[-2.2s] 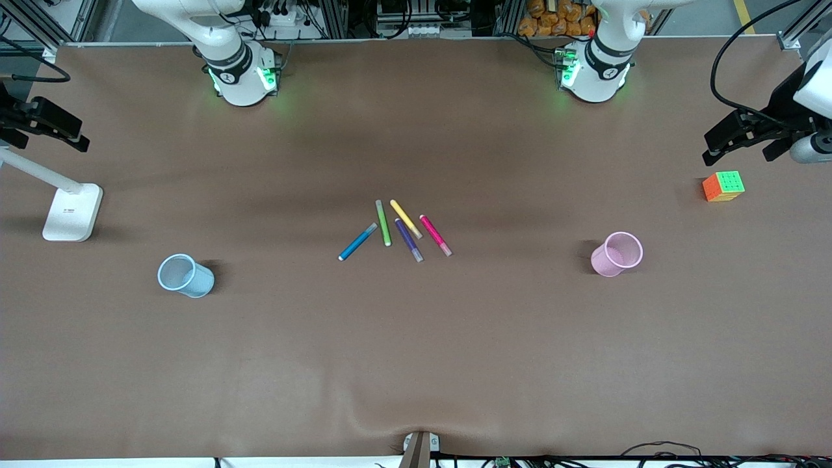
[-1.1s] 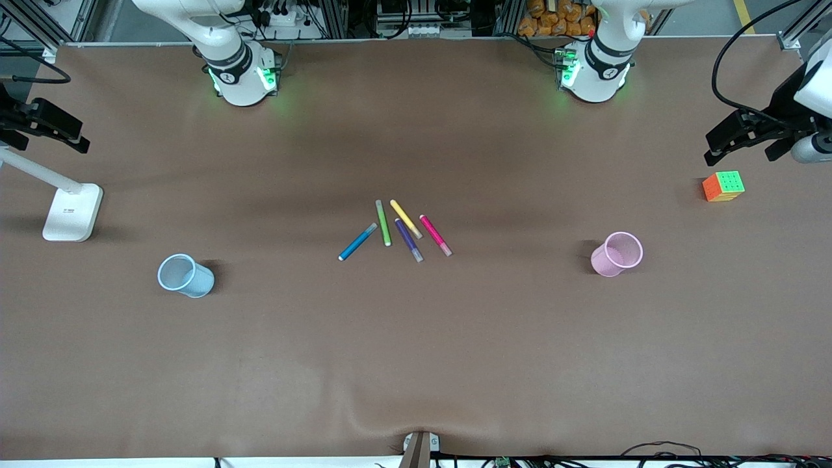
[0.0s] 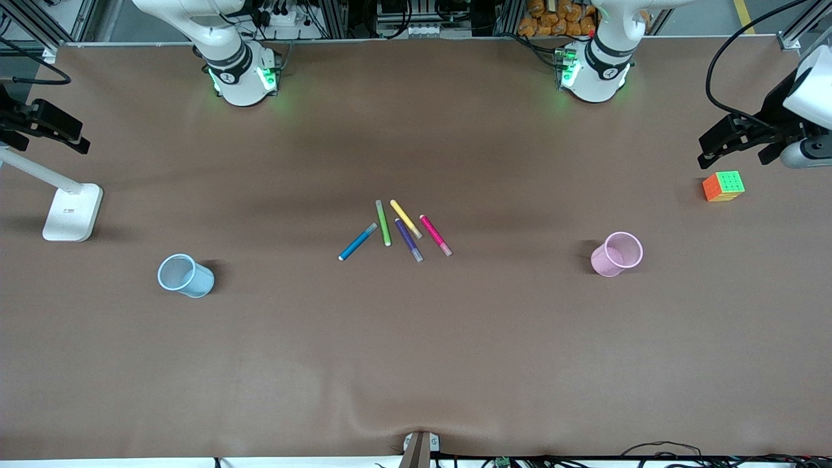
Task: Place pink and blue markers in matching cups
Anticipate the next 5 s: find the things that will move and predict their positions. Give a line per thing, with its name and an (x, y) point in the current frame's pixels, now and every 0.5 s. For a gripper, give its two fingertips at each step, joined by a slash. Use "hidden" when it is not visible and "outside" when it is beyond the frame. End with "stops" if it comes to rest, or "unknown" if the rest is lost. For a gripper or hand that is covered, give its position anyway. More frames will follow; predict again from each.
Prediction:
robot's left gripper: (706, 166)/(764, 160) (701, 168)/(758, 162) (688, 175)/(743, 170) (659, 182)/(712, 178) (624, 197)/(673, 191) (587, 212)/(633, 202) (544, 229)/(584, 216) (514, 239)/(549, 221) (481, 243)/(510, 219) (451, 242)/(478, 219) (440, 247)/(465, 224)
robot's right gripper: (29, 146)/(86, 149) (31, 148)/(87, 150) (30, 148)/(87, 150) (30, 148)/(87, 150) (30, 148)/(87, 150) (30, 148)/(87, 150) (31, 149)/(87, 150) (31, 149)/(87, 151) (28, 154)/(83, 157) (56, 177)/(107, 181) (53, 181)/(103, 185)

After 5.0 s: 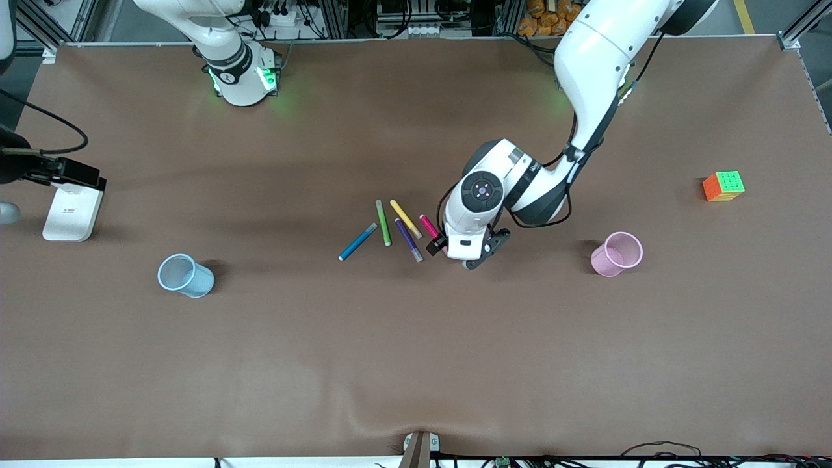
pink marker: (435, 235) (435, 235) (435, 235) (435, 235) (435, 235) (439, 239) (450, 244) (478, 244) (498, 244) (538, 245) (562, 246)
robot's left gripper: (440, 247)/(465, 224) (437, 245)/(462, 224) (437, 247)/(462, 226) (440, 246)/(454, 234) (444, 243)/(449, 239) (450, 251)/(454, 246) (463, 253)/(467, 248) (490, 255)/(495, 250) (508, 255)/(513, 251) (547, 256)/(553, 251) (590, 258)/(596, 252)
robot's right gripper: (54, 181)/(104, 186) (113, 208)/(157, 212) (173, 219)/(216, 228) (235, 230)/(274, 243) (267, 239)/(302, 256) (289, 252)/(319, 272) (309, 249)/(337, 269) (329, 249)/(349, 264) (337, 249)/(351, 259) stops

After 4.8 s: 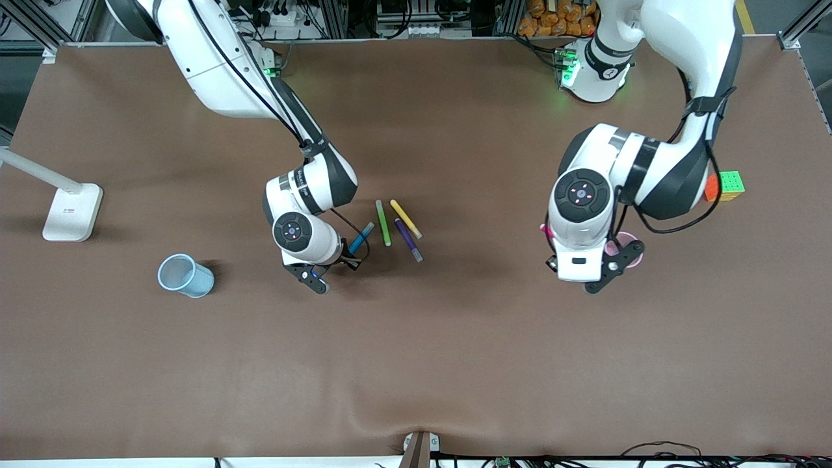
pink marker: (562, 246) hidden hidden hidden (648, 261) (643, 261) hidden hidden hidden (627, 257) (627, 257)
blue marker: (356, 242) (341, 248) (286, 255) (223, 271) (171, 286) (165, 289) (158, 295) (164, 294) (174, 282) stops
robot's left gripper: (575, 257)/(581, 251) (609, 257)/(616, 251) (640, 257)/(646, 251) (665, 262)/(670, 255) (660, 263)/(663, 256) (654, 262)/(657, 255) (648, 270)/(658, 246) (639, 268)/(654, 239) (640, 257)/(664, 226) (659, 236)/(696, 208) (667, 218)/(712, 198)
robot's right gripper: (344, 253)/(349, 256) (329, 260)/(333, 264) (274, 269)/(279, 272) (198, 284)/(205, 285) (162, 302)/(170, 303) (152, 305)/(159, 305) (145, 311)/(152, 312) (153, 307)/(160, 307) (153, 304)/(164, 304) (124, 294)/(163, 298) (99, 283)/(139, 291)

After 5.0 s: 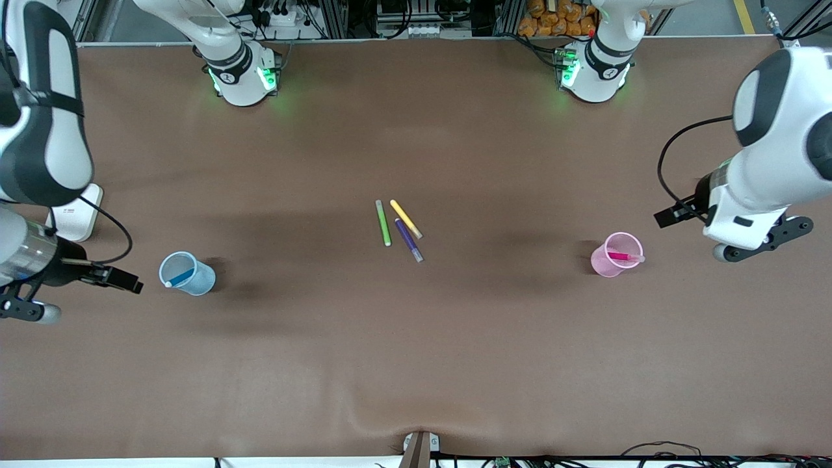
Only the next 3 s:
robot's left gripper: (668, 218)/(712, 198) (682, 197)/(733, 187) (691, 182)/(745, 174) stops
robot's right gripper: (99, 282)/(139, 289) (80, 242)/(124, 248) (38, 186)/(89, 190) (60, 158)/(110, 160) (56, 152)/(107, 153) (42, 145)/(97, 146) (37, 155)/(93, 155)

